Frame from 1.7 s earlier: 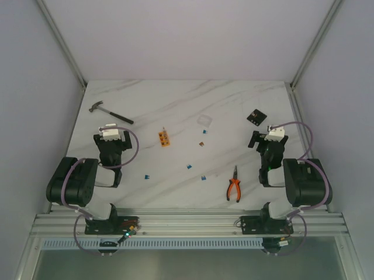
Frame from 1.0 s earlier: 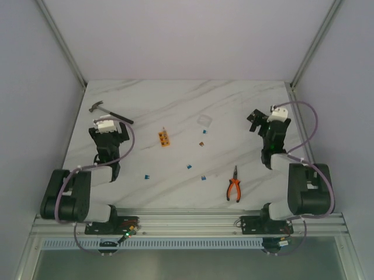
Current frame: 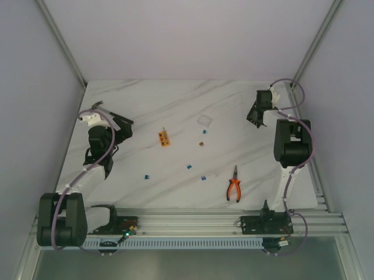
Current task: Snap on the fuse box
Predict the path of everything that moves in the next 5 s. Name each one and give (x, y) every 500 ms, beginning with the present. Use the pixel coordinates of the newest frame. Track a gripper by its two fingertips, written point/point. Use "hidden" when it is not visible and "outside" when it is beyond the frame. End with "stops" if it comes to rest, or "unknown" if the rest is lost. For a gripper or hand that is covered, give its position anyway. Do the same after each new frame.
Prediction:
black square fuse box: (256, 117) (236, 126) (209, 143) (179, 170) (181, 176) stops
left gripper: (115, 118)/(131, 128) (130, 123)/(147, 135) (139, 128)/(155, 142) (139, 133)/(154, 149) (141, 136)/(155, 153) (142, 139)/(154, 158) (143, 141)/(155, 160) stops
right gripper: (248, 117)/(258, 127) (231, 121)/(236, 134) (205, 135)/(210, 151) (175, 161)/(186, 178) (176, 165)/(187, 180) (183, 159)/(188, 173) (188, 158)/(189, 168) (188, 161)/(190, 166) (186, 160)/(192, 166) (182, 159)/(190, 169) (182, 152)/(191, 168)

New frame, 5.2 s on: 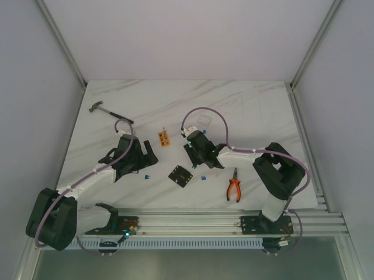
left gripper: (146, 141)/(158, 160) (148, 139)/(160, 160) (149, 139)/(161, 160) (150, 140)/(162, 160) (151, 140)/(163, 160) (149, 139)/(162, 159) (149, 139)/(162, 159) (150, 139)/(162, 159) (154, 139)/(170, 155) (162, 143)/(181, 152) (180, 143)/(188, 147)
right gripper: (185, 149)/(195, 166) (185, 155)/(193, 172) (185, 156)/(193, 173) (182, 153)/(194, 170) (180, 151)/(195, 167) (178, 152)/(196, 166) (177, 153)/(195, 167) (178, 153)/(195, 166) (186, 150)/(194, 161) (189, 142)/(193, 149) (187, 139)/(191, 146)

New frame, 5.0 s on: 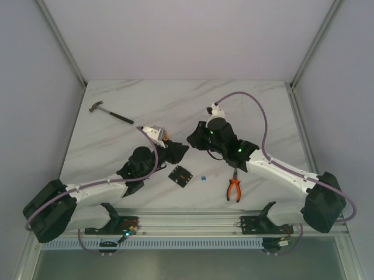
small blue blade fuse: hidden hidden hidden hidden hidden (184, 137) (193, 144) (193, 146) (193, 146) hidden hidden
left gripper: (181, 143)/(189, 147) (188, 141)/(189, 144) (189, 141)/(189, 144) (188, 140)/(188, 143) (186, 139)/(187, 142) (184, 138)/(185, 140) (192, 144)/(193, 147) (193, 147)/(193, 149) stops
right gripper: (187, 139)/(191, 146) (186, 139)/(191, 145) (187, 139)/(191, 145) (185, 138)/(191, 146) (184, 137)/(192, 148) (191, 137)/(201, 149) (197, 136)/(195, 146) (195, 142)/(194, 150) (194, 143)/(193, 150) stops

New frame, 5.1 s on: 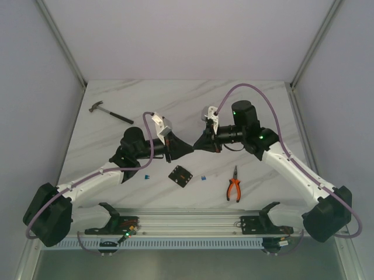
left gripper: (193, 147)/(194, 150) (168, 141)/(183, 157) (164, 147)/(179, 166) (167, 149)/(178, 167) (169, 150)/(178, 168) (170, 158)/(174, 168) (170, 160)/(174, 169) stops
right gripper: (193, 146)/(194, 149) (192, 150)/(193, 153) (188, 155)/(190, 158) (186, 159)/(189, 163) (185, 164)/(188, 168) (184, 166)/(187, 170) (181, 168)/(184, 172) (177, 169)/(181, 173) stops

